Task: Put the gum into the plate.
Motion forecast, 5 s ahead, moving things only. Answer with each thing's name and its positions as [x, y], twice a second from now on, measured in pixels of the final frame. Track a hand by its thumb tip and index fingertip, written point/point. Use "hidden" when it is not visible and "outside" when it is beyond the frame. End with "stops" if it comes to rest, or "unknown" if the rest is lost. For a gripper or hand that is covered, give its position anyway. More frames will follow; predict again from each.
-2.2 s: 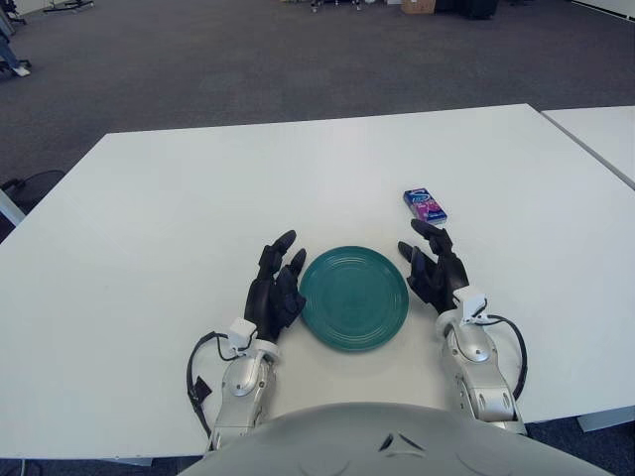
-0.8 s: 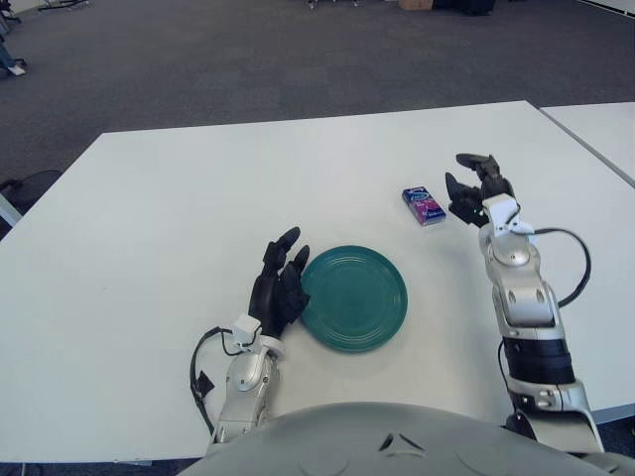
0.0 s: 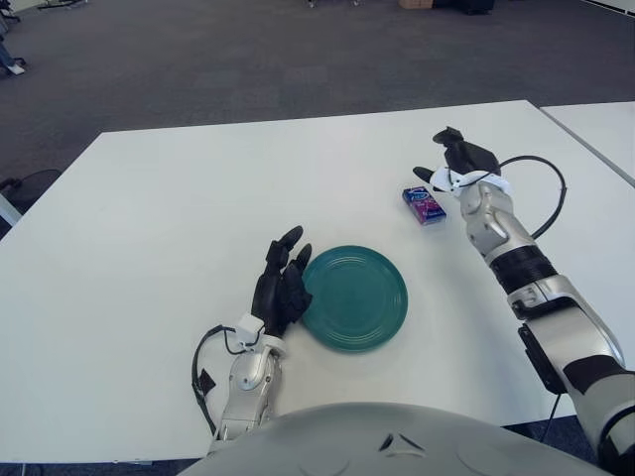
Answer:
right robot hand: [415, 170]/[435, 139] [404, 187]/[423, 155] [402, 199]/[420, 169] [406, 204]/[425, 178] [413, 208]/[432, 184] [416, 210]/[433, 186] [415, 209]/[432, 186] [414, 208]/[431, 187] [412, 207]/[429, 187] stops

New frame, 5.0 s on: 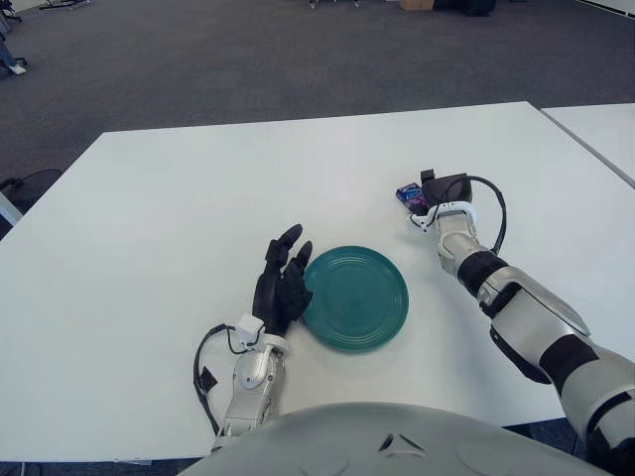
blue and pink gum pack: [418, 200] [417, 200] [417, 200] [415, 201] [415, 201] [415, 201] [414, 200] [414, 199] [413, 199] [408, 189] [407, 156]
right robot hand: [411, 208]/[425, 185] [410, 209]/[422, 184] [412, 220]/[422, 191] [413, 220]/[424, 192] [415, 220]/[427, 194] [416, 219]/[428, 193] [416, 216]/[429, 191] [416, 214]/[430, 190] [415, 213]/[429, 190] [410, 204]/[424, 180] [407, 174]/[422, 146]

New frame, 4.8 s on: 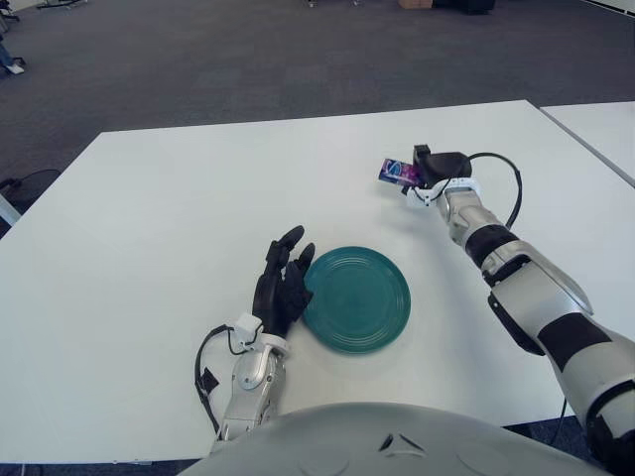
blue and pink gum pack: [403, 174] [402, 140] [381, 145] [360, 186] [356, 223] [352, 260] [350, 286] [352, 296] stops
left robot hand: [291, 262]/[302, 227] [291, 262]/[302, 227] [291, 263]/[303, 228] [290, 264]/[301, 230] [287, 266]/[296, 232] [284, 268]/[292, 235] [283, 268]/[289, 236] [284, 266]/[289, 234] [283, 267]/[288, 236] [282, 268]/[287, 238] [280, 271]/[285, 239]
right robot hand: [403, 191]/[418, 164] [402, 159]/[418, 128] [382, 168]/[395, 132] [367, 209]/[369, 169] [369, 242]/[360, 200] [371, 275]/[351, 230] [373, 299]/[345, 252] [374, 308]/[344, 259] [371, 304]/[341, 251] [368, 297]/[337, 239] [384, 265]/[367, 216]

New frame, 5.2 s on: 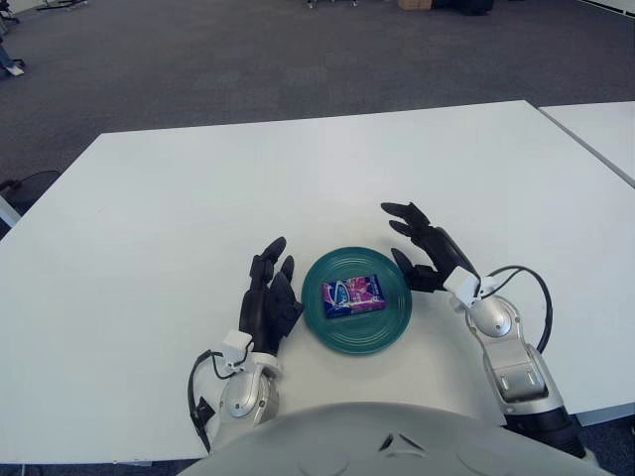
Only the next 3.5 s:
left robot hand: [280, 273]/[284, 239] [278, 277]/[282, 242] [274, 281]/[280, 243] [274, 284]/[279, 247] [276, 286]/[282, 250] [276, 288]/[283, 253] [275, 291]/[279, 254] [277, 287]/[276, 252]
right robot hand: [393, 250]/[382, 205] [424, 235]/[409, 214] [446, 252]/[429, 234] [440, 256]/[425, 234] [432, 261]/[415, 235] [420, 266]/[408, 236] [421, 264]/[419, 233] [420, 272]/[427, 232]

